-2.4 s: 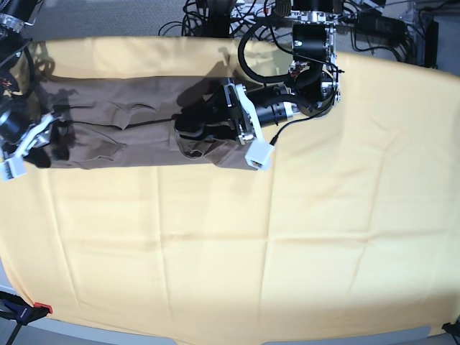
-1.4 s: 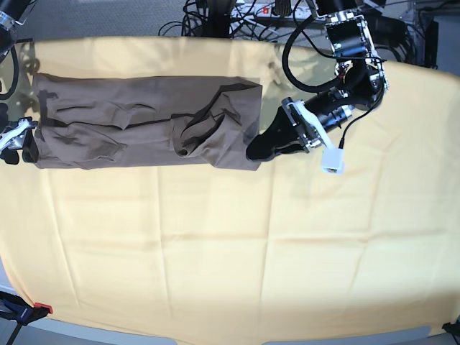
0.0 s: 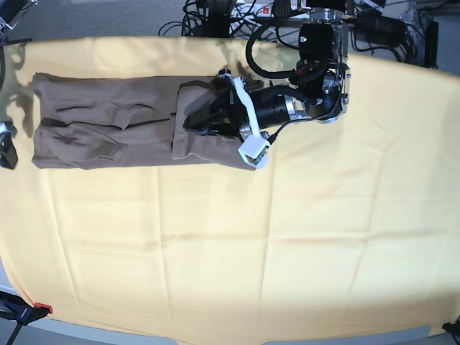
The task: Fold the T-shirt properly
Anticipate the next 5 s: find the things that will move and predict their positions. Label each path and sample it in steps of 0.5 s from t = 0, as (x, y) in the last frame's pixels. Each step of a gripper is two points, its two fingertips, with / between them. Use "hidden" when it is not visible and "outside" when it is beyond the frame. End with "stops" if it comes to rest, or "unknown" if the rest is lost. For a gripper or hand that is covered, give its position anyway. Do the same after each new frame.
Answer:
brown T-shirt: (147, 122) (147, 122) (147, 122) (147, 122) (147, 122) (147, 121) (146, 120) (156, 122) (174, 124) (191, 125) (205, 126)
robot's left gripper: (186, 125)/(186, 124) (189, 123)/(189, 122) (191, 123)/(191, 122) (191, 121)/(191, 121) (191, 121)/(191, 121) (191, 121)/(191, 121) (195, 143)/(195, 142) (287, 157)/(287, 157) (299, 135)/(299, 135) (299, 133)/(299, 133) (299, 130)/(298, 130)
robot's right gripper: (14, 173)/outside (25, 135)/(12, 129) (68, 135)/(58, 132) (63, 132)/(52, 130) (81, 133)/(70, 131) (82, 125)/(73, 125) (75, 132)/(74, 132) (75, 146)/(73, 147) (126, 135)/(123, 137) (194, 133)/(192, 136) (262, 102)/(241, 132)

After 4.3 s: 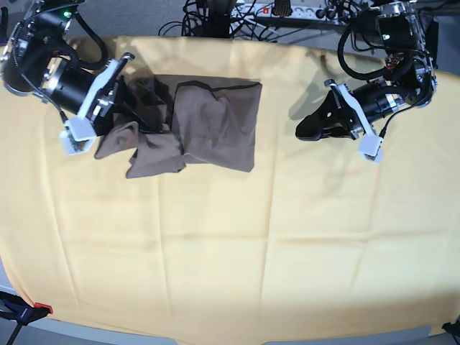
brown T-shirt: (185, 125) (199, 126) (210, 127) (214, 128) (216, 128) (215, 126) (215, 125) (217, 121) (219, 117) stops
robot's left gripper: (299, 134)/(299, 134) (299, 132)/(299, 132) (299, 130)/(298, 130) (299, 130)/(299, 130) (299, 130)/(298, 130) (299, 130)/(298, 130) (299, 130)/(299, 130) (299, 130)/(299, 130) (300, 130)/(299, 130) (330, 153)/(330, 153) (298, 173)/(278, 146)
robot's right gripper: (159, 132)/(156, 135) (224, 133)/(222, 136) (274, 104)/(252, 141) (268, 84)/(244, 125) (219, 119)/(218, 120) (238, 94)/(219, 123) (224, 112)/(223, 113) (273, 106)/(272, 108) (304, 87)/(282, 128) (260, 126)/(229, 165) (181, 134)/(148, 166)

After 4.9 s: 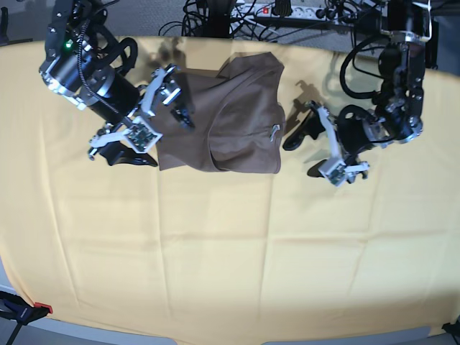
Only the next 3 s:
robot's left gripper: (306, 170)/(285, 144) (300, 182)/(279, 157) (289, 186)/(274, 167) (282, 185)/(267, 162) (280, 178)/(272, 166) (273, 171)/(272, 169) (273, 169)/(262, 151)
robot's right gripper: (197, 131)/(164, 164) (161, 143)/(126, 171) stops

